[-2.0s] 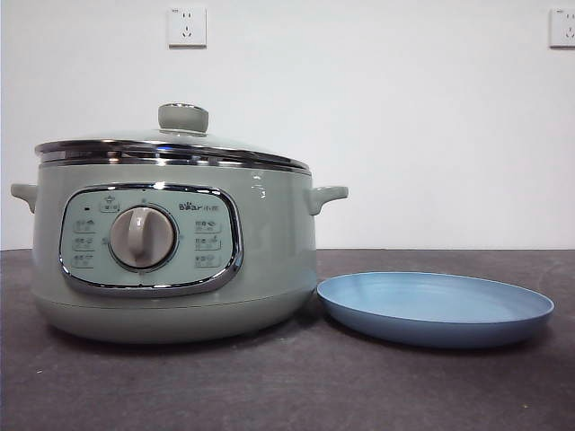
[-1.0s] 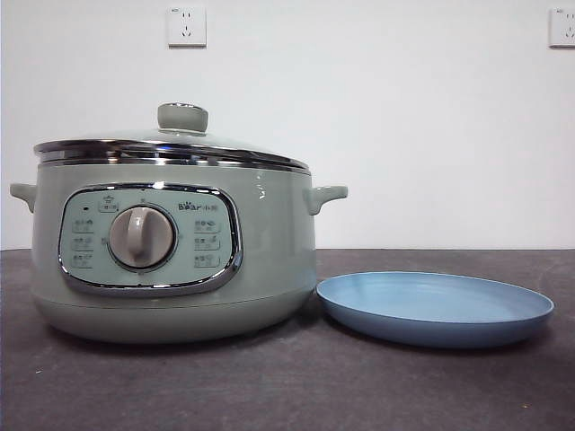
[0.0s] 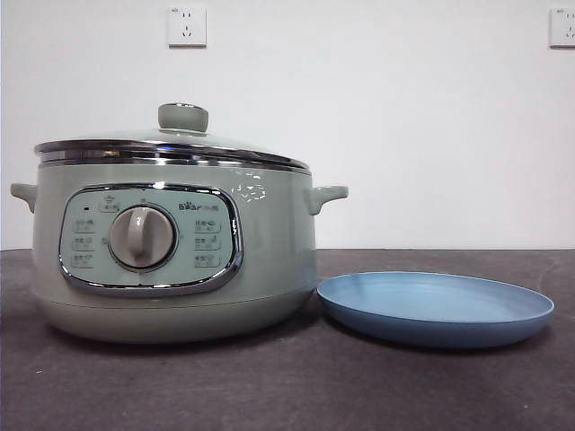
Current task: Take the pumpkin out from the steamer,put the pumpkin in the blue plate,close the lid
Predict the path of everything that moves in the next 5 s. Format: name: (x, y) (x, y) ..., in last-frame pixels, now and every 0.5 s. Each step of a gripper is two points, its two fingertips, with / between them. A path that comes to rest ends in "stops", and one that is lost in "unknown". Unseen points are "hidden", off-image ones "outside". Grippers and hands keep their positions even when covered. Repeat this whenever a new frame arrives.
glass lid with knob: (172, 144) (172, 144) (172, 144) (172, 144) (172, 144) (172, 144) (172, 144) (169, 136) (144, 86) (108, 14) hidden
left gripper: outside outside outside (25, 8)/(76, 0) (128, 40)/(184, 8) (164, 101)/(220, 85) (166, 124)/(216, 119) (164, 113)/(204, 112) (158, 94)/(199, 94) outside outside
right gripper: outside outside outside outside outside outside outside outside outside (361, 1)/(417, 37) (233, 43)/(300, 94)

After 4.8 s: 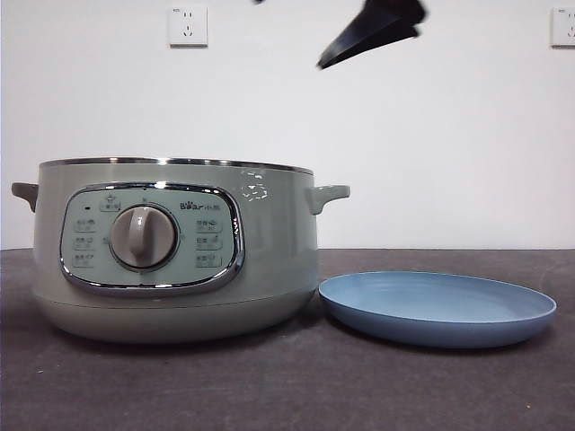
glass lid with knob: hidden hidden hidden hidden hidden hidden hidden hidden (89, 1) (116, 41) (156, 111)
orange toy pumpkin: hidden hidden hidden hidden (355, 104) (466, 168) (467, 254) (456, 285) stops
right gripper: (256, 2)/(320, 66) (195, 115)/(267, 142) (148, 209)/(224, 206) (166, 193)/(232, 185) (315, 99)/(383, 83) (424, 165)/(494, 148) (424, 250)/(494, 236) (412, 284)/(482, 269) (411, 234)/(491, 227) (470, 96)/(531, 96) (542, 12)/(573, 9)

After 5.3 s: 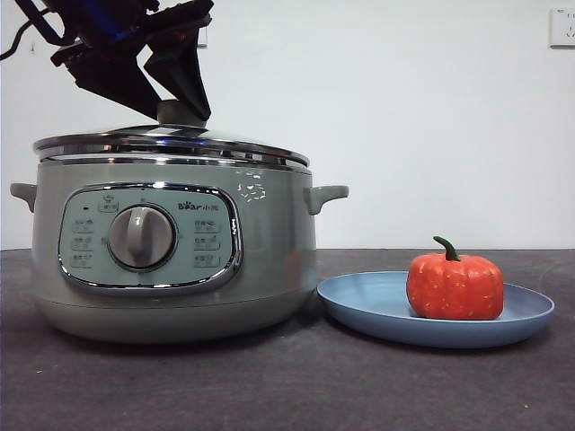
left gripper: (167, 120)/(207, 118) (172, 125)/(211, 122) (168, 125)/(207, 122) (125, 53)/(171, 43) outside outside outside outside outside outside outside
right gripper: outside outside outside outside outside outside (551, 5)/(573, 2) (555, 15)/(573, 11) (556, 16)/(573, 12) (560, 20)/(573, 16) (562, 22)/(573, 19)

